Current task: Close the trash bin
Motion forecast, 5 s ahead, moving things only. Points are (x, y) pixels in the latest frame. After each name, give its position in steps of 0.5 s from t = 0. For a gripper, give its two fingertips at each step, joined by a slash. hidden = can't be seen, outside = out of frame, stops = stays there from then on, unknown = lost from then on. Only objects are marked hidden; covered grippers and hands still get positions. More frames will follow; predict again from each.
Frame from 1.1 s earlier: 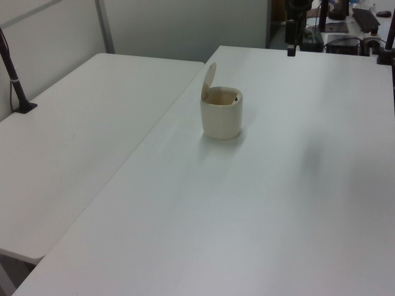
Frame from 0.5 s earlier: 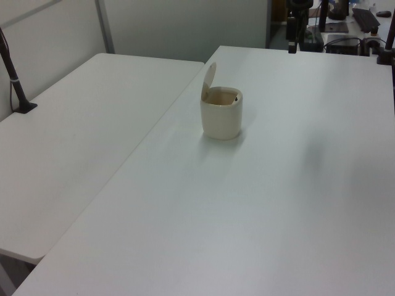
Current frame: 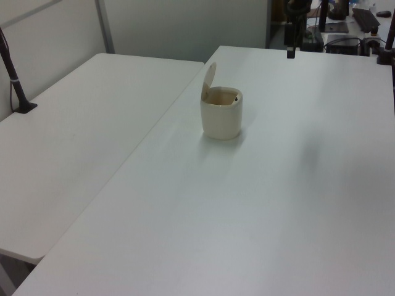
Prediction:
cream trash bin lid: (209, 81) (209, 81) (209, 81) (209, 81) (209, 81) (209, 81) (209, 81) (210, 82) (216, 88) (221, 96) (222, 96)
gripper: (298, 48)/(291, 58) (298, 50)/(290, 61) (290, 54)/(283, 64) (242, 75)/(241, 77) (208, 62)/(207, 63) (199, 60)/(199, 60) (199, 59)/(199, 59) (207, 66)/(206, 66) (219, 81)/(219, 82) (227, 98)/(227, 98) (228, 96)/(228, 97)

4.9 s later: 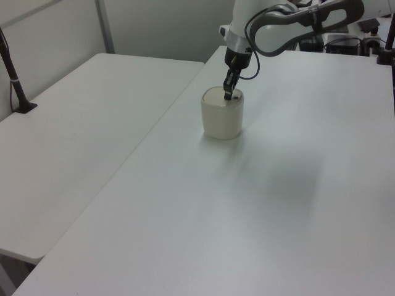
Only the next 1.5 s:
gripper: (227, 98)/(227, 98) (248, 79)/(245, 83) (293, 53)/(286, 62) (308, 40)/(301, 49)

